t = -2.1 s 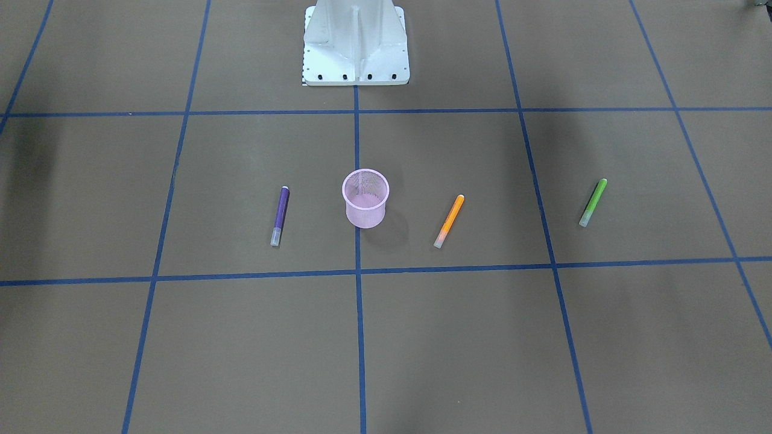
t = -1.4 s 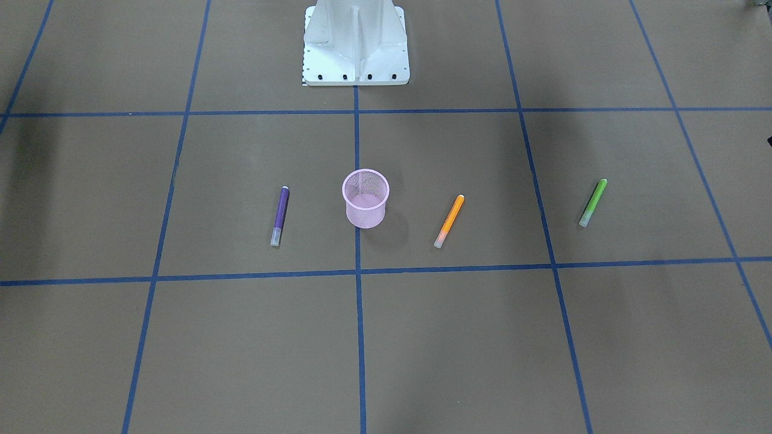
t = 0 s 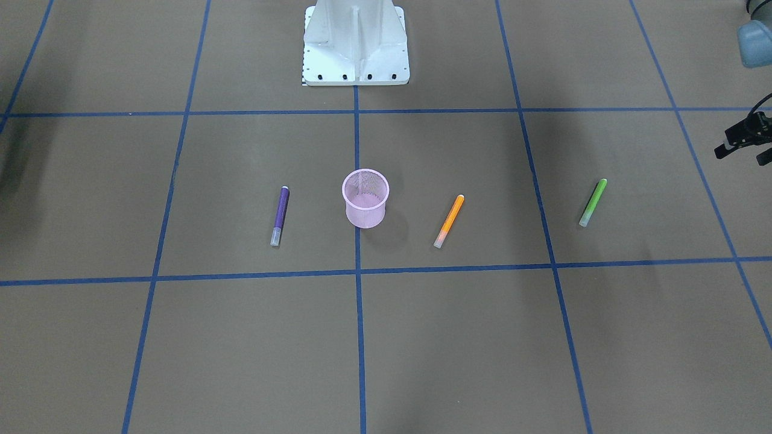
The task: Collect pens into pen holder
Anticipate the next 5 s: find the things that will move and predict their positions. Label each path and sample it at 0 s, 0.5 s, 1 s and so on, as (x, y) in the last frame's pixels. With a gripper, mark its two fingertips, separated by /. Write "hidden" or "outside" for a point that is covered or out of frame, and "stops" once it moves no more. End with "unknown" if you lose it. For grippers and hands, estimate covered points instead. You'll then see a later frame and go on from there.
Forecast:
yellow pen: hidden hidden hidden hidden hidden hidden (53, 211) (190, 197) (305, 180) (336, 183) (351, 189)
robot's left gripper: (756, 163)/(717, 156) (754, 170)/(714, 161) (753, 172)/(713, 163) (753, 172)/(713, 163) (753, 172)/(713, 163) (750, 169)/(709, 160) (687, 181)/(644, 170) (630, 196)/(587, 182) (640, 203)/(596, 190) stops
robot's right gripper: outside outside outside outside outside outside (12, 247)/(2, 249) (179, 208)/(171, 209) (308, 182)/(300, 184) (340, 182)/(333, 184) (351, 189)/(338, 191)

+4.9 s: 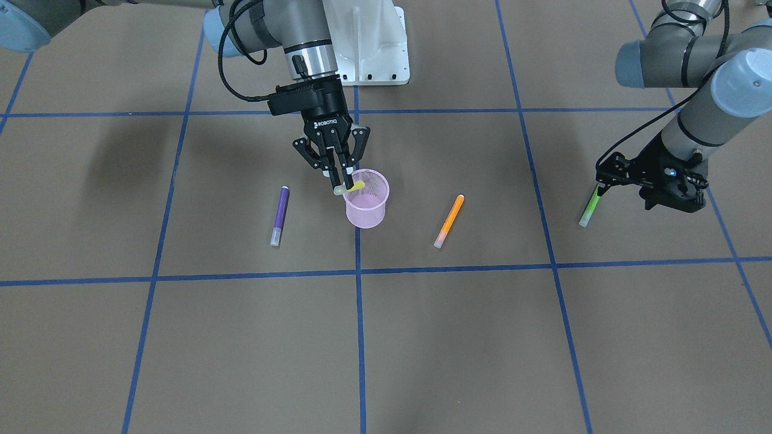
yellow pen: (350, 188) (356, 192) (361, 197) stops
green pen: (594, 203) (593, 205) (592, 207) (590, 209) (589, 211) (586, 212) (555, 205) (480, 188) (434, 192) (389, 197) (365, 199)
robot's left gripper: (643, 206)/(600, 193) (640, 211)/(600, 197) (612, 210)/(580, 197) (597, 208)/(571, 197) (598, 214)/(575, 201) (586, 212)/(580, 209) (570, 212)/(563, 208) (483, 194)/(475, 190) (395, 185)/(387, 180) (365, 199)/(358, 194) (375, 203)/(346, 185)
robot's right gripper: (349, 188)/(339, 190) (361, 178)/(328, 183) (303, 173)/(260, 180) (269, 181)/(226, 185) (265, 185)/(222, 187) (262, 188)/(219, 190) (258, 191)/(215, 192) (219, 197)/(175, 197) (163, 202)/(118, 202) (159, 204)/(114, 204) (168, 204)/(124, 204)

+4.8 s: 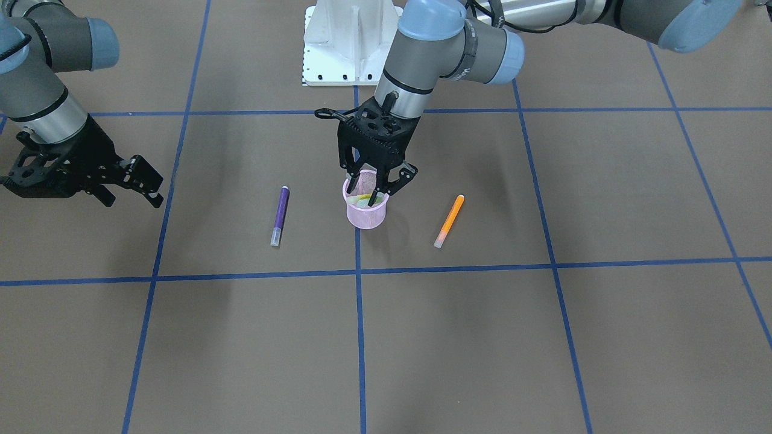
purple pen: (280, 216) (280, 216) (280, 216) (280, 216) (281, 216) (282, 215) (284, 215) (302, 204) (323, 192) (344, 180) (355, 191)
robot's left gripper: (369, 202)/(352, 192) (390, 207)/(348, 183) (466, 210)/(421, 190) (496, 211)/(448, 196) (500, 213)/(452, 198) (502, 213)/(454, 198) (502, 211)/(454, 196) (503, 206)/(455, 191) (518, 202)/(470, 187) (528, 204)/(480, 191) (528, 207)/(481, 195)
robot's right gripper: (160, 204)/(115, 204) (201, 207)/(158, 207) (261, 218)/(224, 216) (286, 231)/(252, 228) (292, 231)/(263, 228) (288, 227)/(271, 226) (286, 224)/(279, 223) (293, 221)/(285, 220) (312, 204)/(305, 203) (343, 185)/(336, 184) (346, 185)/(338, 185)

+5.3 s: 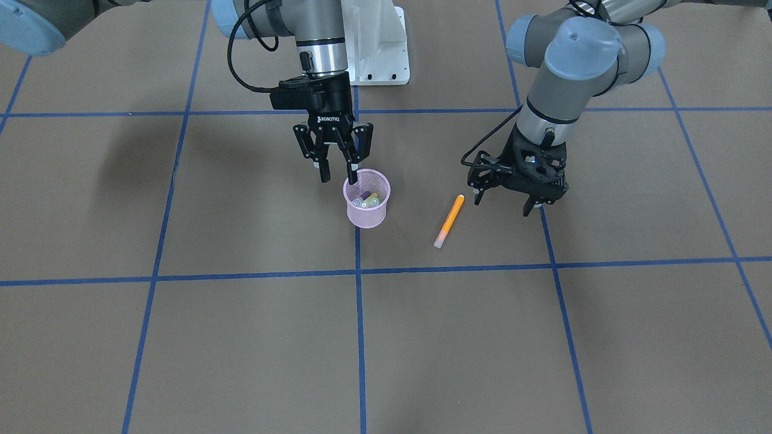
orange pen: (449, 222) (449, 222) (448, 223) (446, 225) (445, 227) (443, 227) (423, 220) (394, 211) (376, 200) (364, 193) (365, 195)
robot's left gripper: (523, 212)/(477, 201) (496, 219)/(459, 204) (465, 222)/(431, 209) (461, 231)/(432, 219) (460, 233)/(435, 221) (450, 229)/(443, 226) (438, 229)/(431, 226) (396, 216)/(389, 212) (367, 208)/(359, 204) (361, 200)/(354, 195) (364, 197)/(348, 187)
robot's right gripper: (350, 183)/(328, 182) (309, 175)/(266, 172) (234, 197)/(189, 191) (189, 204)/(142, 197) (185, 204)/(138, 198) (185, 204)/(137, 198) (180, 206)/(132, 199) (176, 208)/(128, 201) stops

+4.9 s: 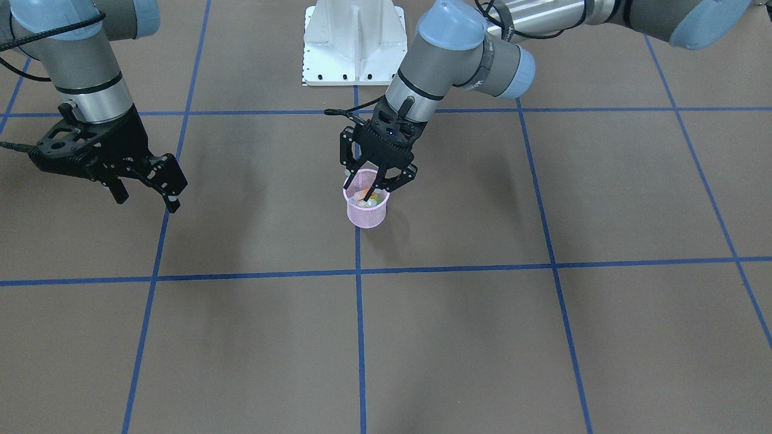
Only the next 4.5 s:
robot's left gripper: (361, 196)/(351, 190) (383, 195)/(342, 169) (537, 220)/(492, 199) (722, 228)/(670, 210) outside/(762, 182) outside outside stops
robot's right gripper: (175, 210)/(127, 202) (171, 210)/(123, 203) (112, 230)/(57, 226) (14, 250)/outside outside outside stops

